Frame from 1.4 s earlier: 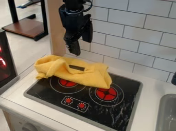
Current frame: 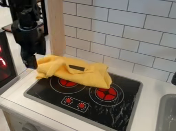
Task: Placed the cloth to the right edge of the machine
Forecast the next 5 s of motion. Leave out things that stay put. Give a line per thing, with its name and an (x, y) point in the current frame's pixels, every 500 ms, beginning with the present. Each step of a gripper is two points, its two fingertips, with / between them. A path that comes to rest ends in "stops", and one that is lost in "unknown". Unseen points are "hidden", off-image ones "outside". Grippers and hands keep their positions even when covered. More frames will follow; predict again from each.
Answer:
yellow cloth: (75, 72) (75, 72) (74, 71) (74, 71) (78, 71) (85, 70) (100, 70) (115, 70) (120, 73) (121, 74) (122, 73)
black robot gripper: (34, 68)/(43, 54) (34, 80)/(42, 67) (34, 81)/(41, 70) (37, 76)/(40, 71) (42, 73)/(44, 70) (51, 71)/(53, 68) (77, 69)/(79, 66) (102, 68)/(104, 65) (110, 77)/(112, 74) (109, 82)/(111, 79) (105, 84)/(113, 78)

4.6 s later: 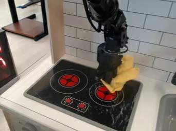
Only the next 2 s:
black robot gripper: (108, 83)/(111, 80) (105, 85)/(114, 77) (101, 81)/(115, 69) (101, 68)/(116, 55) (101, 59)/(117, 46)

